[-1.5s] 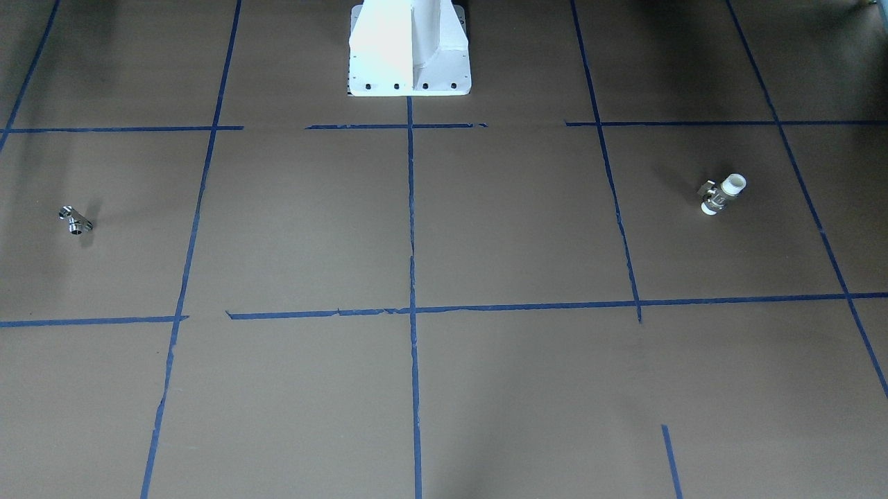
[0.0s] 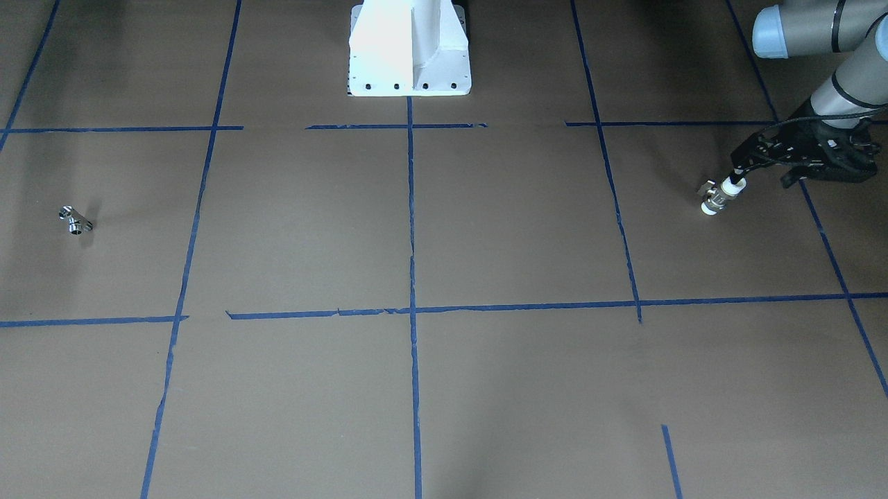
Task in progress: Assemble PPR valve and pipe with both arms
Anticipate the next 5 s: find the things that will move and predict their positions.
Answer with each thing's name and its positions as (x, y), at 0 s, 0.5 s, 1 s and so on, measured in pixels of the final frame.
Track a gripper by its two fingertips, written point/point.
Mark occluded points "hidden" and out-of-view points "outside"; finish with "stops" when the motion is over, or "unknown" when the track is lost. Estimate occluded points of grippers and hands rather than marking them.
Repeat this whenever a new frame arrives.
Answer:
white PPR valve: (721, 194) (721, 194) (721, 194) (721, 194) (682, 198) (640, 203) (586, 207) (496, 211) (446, 215) (426, 220) (409, 225)
robot's left gripper: (784, 187)/(734, 183) (770, 186)/(722, 181) (764, 186)/(717, 181) (751, 188)/(724, 185) (739, 185)/(721, 184) (698, 190)/(681, 192) (583, 188)/(567, 194) (471, 194)/(456, 203) (420, 209)/(405, 220) (418, 207)/(403, 217) (425, 204)/(400, 220)

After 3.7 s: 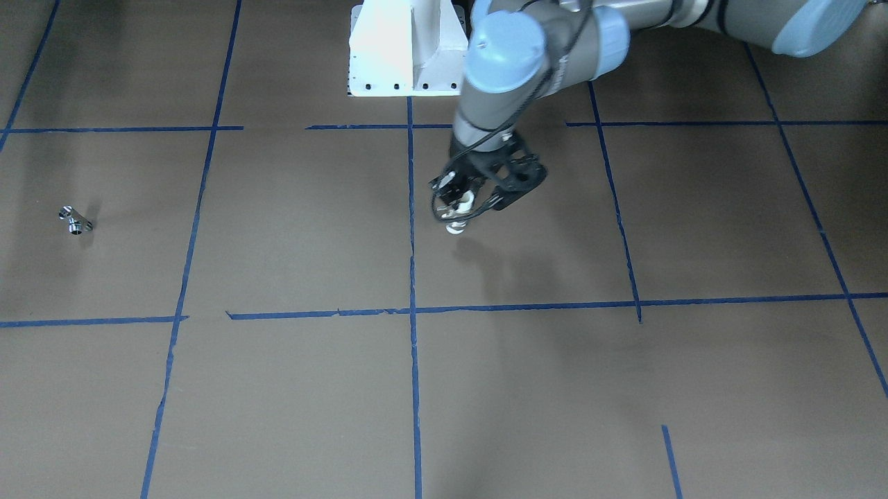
white PPR valve: (458, 212) (437, 217) (417, 223) (409, 225) stops
robot's left gripper: (438, 206)/(423, 216) (418, 209)/(403, 219) (419, 207)/(404, 217) (431, 199)/(394, 221) (478, 183)/(431, 194) (583, 175)/(533, 173) (740, 180)/(684, 173) outside/(831, 159) outside/(879, 158) stops
robot's right gripper: outside outside outside outside outside outside outside (1, 183)/outside (83, 178)/(24, 190) (85, 207)/(31, 221) (93, 211)/(43, 226)

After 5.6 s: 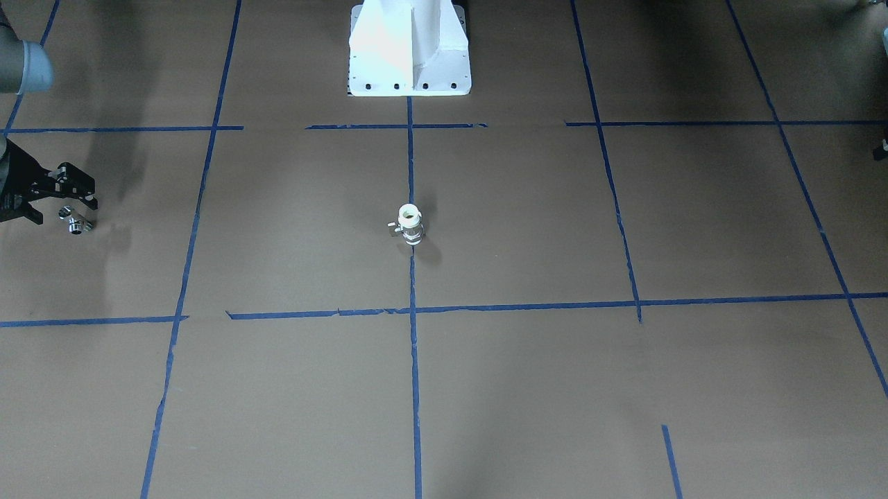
small chrome pipe fitting: (75, 220) (75, 220) (102, 218) (143, 215) (207, 205) (284, 191) (362, 176) (398, 177) (404, 187) (409, 196) (409, 200)
robot's right gripper: (94, 205)/(44, 220) (84, 213)/(63, 219) (90, 212)/(74, 216) (141, 209)/(124, 213) (260, 181)/(243, 183) (349, 149)/(332, 150) (397, 156)/(380, 158) (402, 165)/(386, 170) (411, 171)/(395, 176) (412, 180)/(396, 185) (413, 188)/(398, 193)

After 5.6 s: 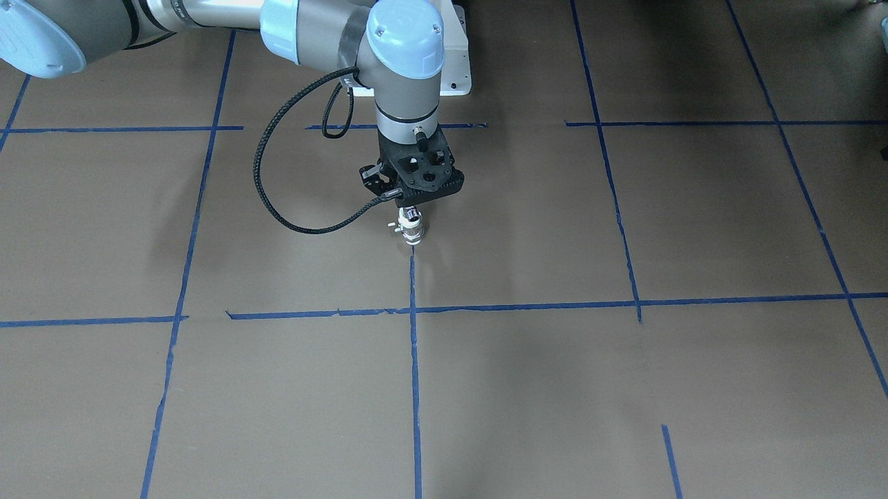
robot's right gripper: (411, 189)/(395, 194) (410, 191)/(394, 196) (411, 188)/(396, 193) (410, 188)/(395, 193) (407, 190)/(392, 195) (406, 191)/(391, 196) (407, 191)/(392, 196) (408, 189)/(394, 194) (417, 185)/(385, 195) (424, 182)/(378, 196) (407, 200)/(356, 215)

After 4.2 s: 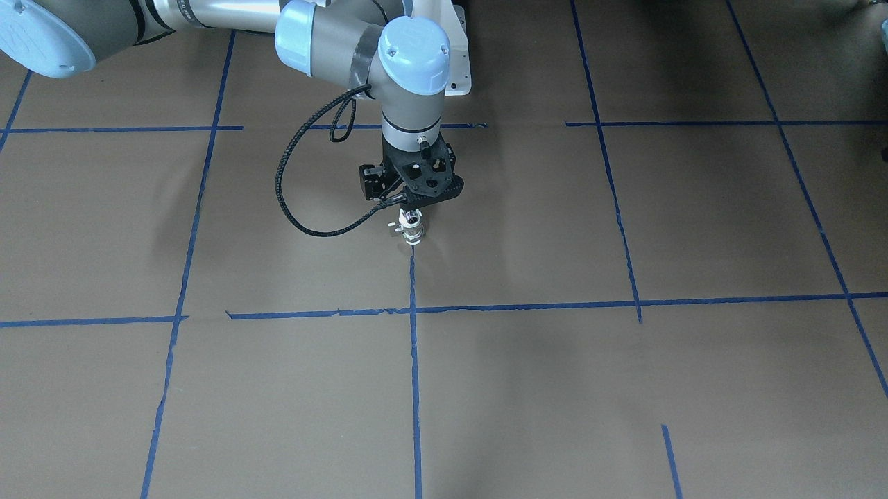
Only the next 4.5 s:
robot's right gripper: (424, 181)/(379, 195) (419, 189)/(371, 203) (386, 209)/(333, 226) (275, 235)/(220, 260) (139, 233)/(80, 264) outside outside outside stops

